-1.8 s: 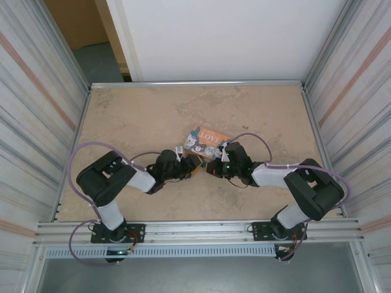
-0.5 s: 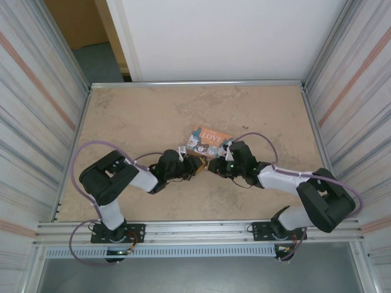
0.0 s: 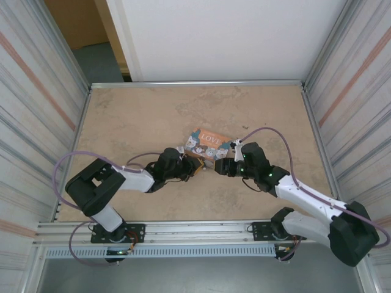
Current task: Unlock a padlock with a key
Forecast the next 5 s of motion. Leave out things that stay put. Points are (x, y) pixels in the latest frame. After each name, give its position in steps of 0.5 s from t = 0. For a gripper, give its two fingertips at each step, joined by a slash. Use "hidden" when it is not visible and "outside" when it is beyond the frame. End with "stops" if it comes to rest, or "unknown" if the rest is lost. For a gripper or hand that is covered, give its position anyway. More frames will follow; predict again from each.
small blue padlock: (202, 165) (202, 167) (204, 168) (205, 169) (205, 170) (205, 170) (206, 170) (206, 169) (207, 168) stops
small silver key: (205, 169) (205, 171) (207, 172) hidden hidden hidden hidden hidden hidden (212, 173) (213, 173)
robot's left gripper: (201, 161)/(202, 161) (202, 163)/(202, 162) (205, 164)/(205, 163) (204, 167)/(204, 165) (204, 168)/(205, 167) (204, 168)/(205, 167) (205, 169)/(205, 168) (205, 168)/(206, 167) stops
robot's right gripper: (214, 162)/(222, 162) (214, 166)/(226, 158) (211, 178)/(220, 163) (212, 178)/(217, 163) (209, 177)/(211, 169) (209, 173)/(210, 171) stops

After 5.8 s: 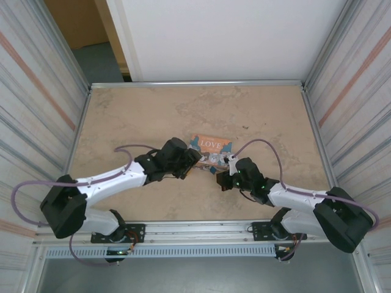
small blue padlock: (212, 169) (218, 173) (221, 175) (218, 175) (217, 175) (217, 175) (217, 175) (217, 175) (216, 175) (214, 174) (211, 173)
small silver key: (216, 173) (221, 179) (222, 181) (216, 180) (214, 180) (214, 180) (214, 180) (214, 180) (214, 180) (212, 180) (210, 179)
robot's left gripper: (190, 164)/(198, 154) (175, 149)/(187, 142) (171, 150)/(183, 144) (170, 150)/(182, 144) (166, 154)/(179, 148) (167, 157)/(180, 151) (169, 159)/(182, 153) (177, 160)/(189, 154) (192, 156)/(205, 151) (191, 160)/(203, 154) (184, 165)/(197, 159)
robot's right gripper: (216, 174)/(216, 174) (221, 179)/(221, 179) (220, 183)/(220, 183) (218, 181)/(224, 181) (224, 175)/(236, 176) (227, 167)/(242, 169) (230, 163)/(244, 166) (230, 153)/(244, 158) (224, 148)/(237, 152) (213, 145)/(228, 147) (202, 143)/(216, 143)

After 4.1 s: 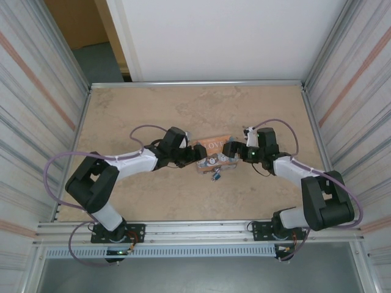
orange LOVE tin box: (216, 154) (209, 154) (203, 154) stops
small blue padlock: (216, 175) (213, 174) (211, 173) (209, 173) stops
robot's left gripper: (193, 157)/(206, 152) (190, 161)/(202, 156) (184, 165)/(196, 159) (179, 161)/(192, 155) (173, 154)/(187, 149) (183, 151)/(194, 148) (191, 152)/(200, 149) (192, 154)/(200, 152) stops
robot's right gripper: (222, 148)/(236, 151) (211, 144)/(225, 145) (201, 143)/(216, 143) (211, 137)/(226, 139) (223, 148)/(236, 149) (224, 157)/(233, 158) (216, 164)/(225, 164) (211, 168)/(219, 168) (209, 167)/(217, 166) (205, 167)/(213, 165) (203, 167)/(209, 165)

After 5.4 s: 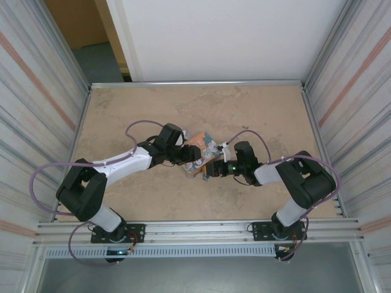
small blue padlock: (206, 173) (205, 174) (205, 174) (204, 174) (203, 174) (205, 176) (206, 176) (212, 173) (213, 168) (214, 164) (217, 159)
small silver key: (205, 179) (203, 180) (203, 180) (203, 180) (202, 180) (204, 182) (206, 182) (211, 179) (211, 175) (210, 170) (213, 165)
robot's right gripper: (203, 167)/(207, 166) (203, 168)/(206, 167) (203, 169)/(209, 167) (200, 170)/(206, 168) (201, 170)/(204, 168) (203, 170)/(204, 170) (204, 170)/(204, 170) (211, 166)/(211, 166) (214, 162)/(214, 162) (215, 156)/(215, 156) (218, 153)/(218, 153)

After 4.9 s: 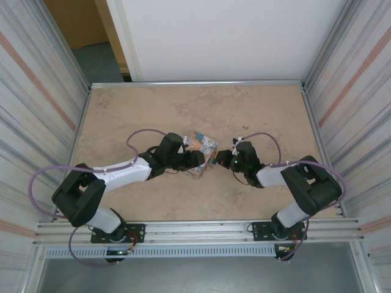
small blue padlock: (215, 160) (223, 157) (231, 161) (232, 173) (231, 183) (229, 189) (225, 194) (223, 197) stops
small silver key: (211, 166) (221, 163) (229, 167) (231, 179) (232, 189) (229, 195) (226, 200) (224, 203) stops
robot's left gripper: (197, 159)/(204, 156) (188, 159)/(196, 156) (171, 152)/(182, 148) (147, 156)/(164, 152) (135, 153)/(156, 152) (149, 144)/(167, 158) (152, 148)/(168, 165) (150, 147)/(167, 164) stops
robot's right gripper: (216, 153)/(216, 153) (226, 149)/(226, 149) (233, 154)/(233, 154) (232, 161)/(232, 161) (231, 176)/(231, 176) (227, 181)/(227, 181) (222, 187)/(222, 187) (220, 190)/(220, 190) (218, 191)/(220, 191) (220, 188)/(227, 188) (230, 171)/(242, 172)

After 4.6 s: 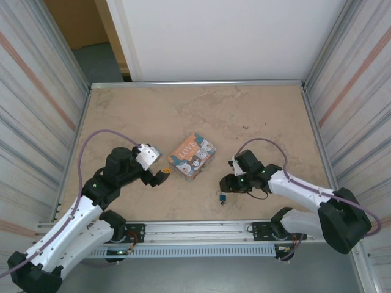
robot's left gripper: (149, 147)/(166, 164) (147, 147)/(165, 163) (144, 147)/(162, 163) (143, 147)/(161, 163) (143, 147)/(161, 163) (143, 147)/(161, 163) (143, 147)/(161, 163) (138, 145)/(158, 158) (116, 144)/(139, 147) (120, 144)/(142, 146) (117, 139)/(139, 139)
robot's right gripper: (221, 186)/(229, 186) (234, 166)/(247, 168) (252, 150)/(272, 155) (264, 150)/(284, 154) (264, 143)/(284, 147) (263, 140)/(283, 142) (262, 135)/(281, 137) stops

